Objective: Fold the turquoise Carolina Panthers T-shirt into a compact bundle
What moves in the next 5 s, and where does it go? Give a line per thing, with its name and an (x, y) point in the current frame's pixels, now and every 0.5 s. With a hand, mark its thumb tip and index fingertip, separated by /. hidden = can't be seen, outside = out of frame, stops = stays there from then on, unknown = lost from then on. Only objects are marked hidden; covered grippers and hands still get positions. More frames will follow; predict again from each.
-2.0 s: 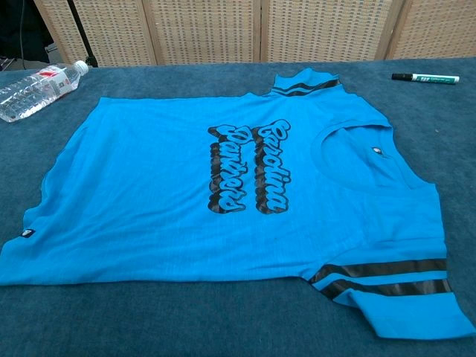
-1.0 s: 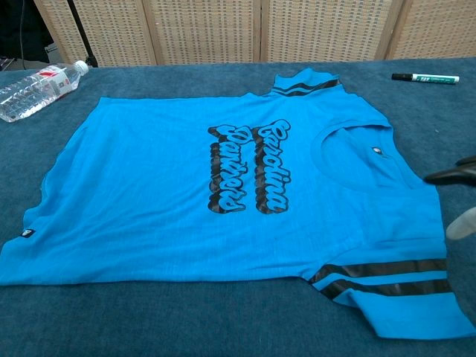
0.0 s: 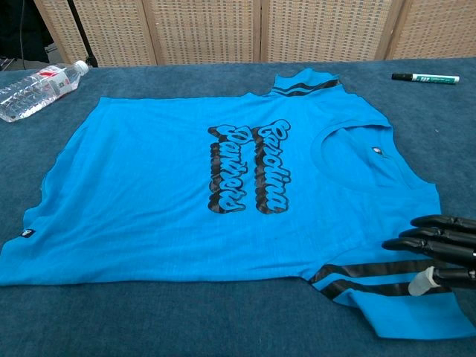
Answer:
left robot hand: outside outside outside outside outside outside outside outside (0, 283)/(0, 247) (0, 284)/(5, 249) (0, 286)/(14, 255)
right robot hand: (475, 329)/(413, 292) (473, 330)/(414, 296) (464, 325)/(407, 292) (452, 319)/(408, 296) (443, 316)/(405, 299) (449, 309)/(440, 308) (455, 301)/(449, 300) (460, 287)/(454, 286) (462, 275)/(455, 272) (462, 269)/(455, 266) (462, 268)/(454, 264)

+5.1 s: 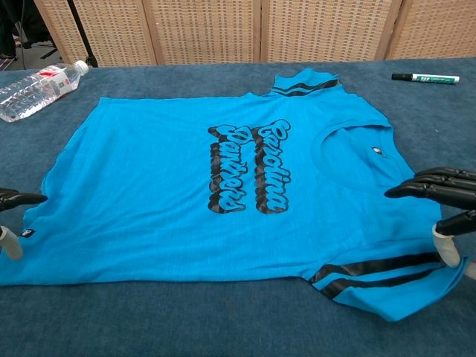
turquoise Carolina Panthers T-shirt: (237, 196) (237, 196) (237, 196) (237, 196) (237, 196) (235, 199) (234, 223) (231, 247) (229, 256) (229, 254) (230, 234)
left robot hand: (0, 286)/(16, 257) (0, 286)/(31, 254) (6, 283)/(29, 260) (9, 274)/(18, 264) (3, 271)/(7, 263) (0, 281)/(0, 272) (0, 316)/(0, 306) outside outside outside (0, 248)/(0, 238)
right robot hand: (462, 268)/(454, 264) (463, 266)/(456, 263) (464, 267)/(457, 263) (465, 266)/(457, 263) (473, 276)/(466, 273) (475, 309)/(475, 305) (475, 356)/(475, 351) (475, 356)/(475, 356) outside outside (475, 243)/(475, 233)

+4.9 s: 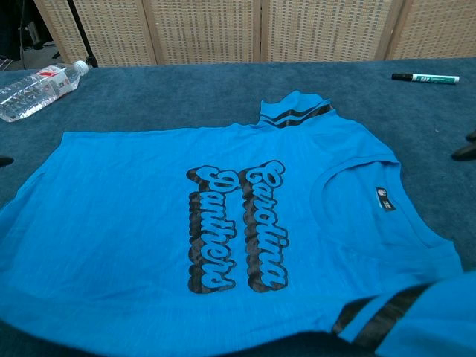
turquoise Carolina Panthers T-shirt: (229, 241) (234, 208) (230, 191) (220, 172) (216, 163) (216, 162) (218, 164) (219, 163) (217, 165) stops
left robot hand: (0, 268)/(0, 257) (0, 171)/(0, 160) (27, 128)/(28, 118) (51, 105)/(51, 96) (66, 100)/(66, 90) (67, 108)/(68, 93) (67, 107)/(73, 69) (60, 105)/(68, 58) (55, 107)/(64, 59) (56, 109)/(67, 61) (50, 123)/(74, 74)
right robot hand: (475, 264)/(475, 254) (475, 158)/(475, 149) (425, 94)/(417, 89) (377, 64)/(373, 56) (358, 54)/(354, 47) (354, 58)/(350, 53) (350, 61)/(347, 55) (340, 54)/(337, 48) (334, 60)/(327, 33) (347, 59)/(342, 8) (402, 57)/(405, 0)

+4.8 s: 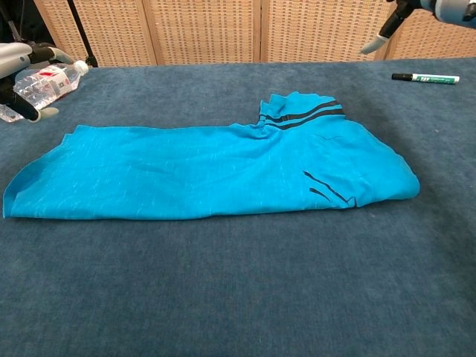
left robot hand: (57, 111)/(72, 62) (39, 142)/(77, 92) (0, 156)/(39, 106) (0, 196)/(47, 147) (0, 213)/(51, 164) (0, 217)/(64, 167) (1, 218)/(66, 169) (7, 217)/(69, 172) (12, 213)/(73, 172) (16, 211)/(77, 173) (20, 215)/(72, 187)
right robot hand: (362, 52)/(361, 0) (462, 63)/(472, 0) outside outside outside outside outside outside outside outside outside

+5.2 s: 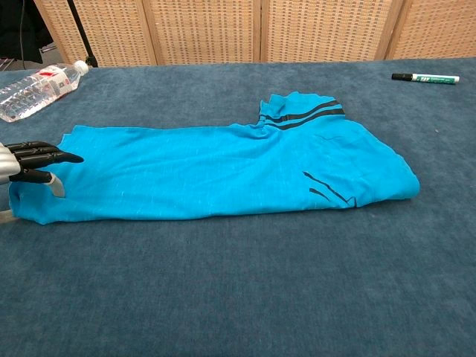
turquoise Carolina Panthers T-shirt: (216, 167) (216, 166) (214, 164) (212, 164) (195, 165) (148, 172) (97, 180) (74, 185) (74, 188) (85, 186) (107, 184)
left robot hand: (21, 213)/(60, 196) (16, 203)/(46, 194) (15, 190)/(30, 193) (11, 188)/(25, 191) (0, 186)/(1, 187) (0, 186)/(0, 186) outside outside outside (6, 108)/(10, 111) (44, 117)/(64, 122)

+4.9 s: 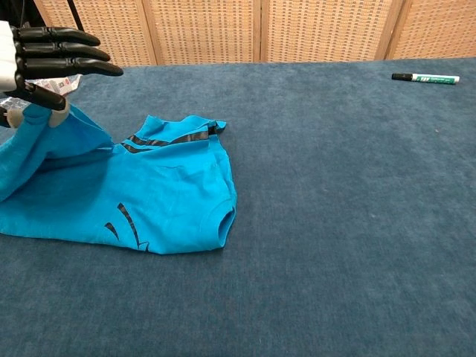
turquoise Carolina Panthers T-shirt: (103, 184) (119, 183) (126, 188) (131, 192) stops
left robot hand: (31, 119)/(52, 124) (95, 109)/(111, 114) (145, 156)/(159, 161) (181, 190)/(207, 183) (181, 179)/(251, 128) (162, 141)/(193, 113) (139, 136)/(158, 118) (144, 162)/(164, 140) (148, 164)/(166, 145) (150, 162)/(162, 147) (151, 161)/(158, 148)

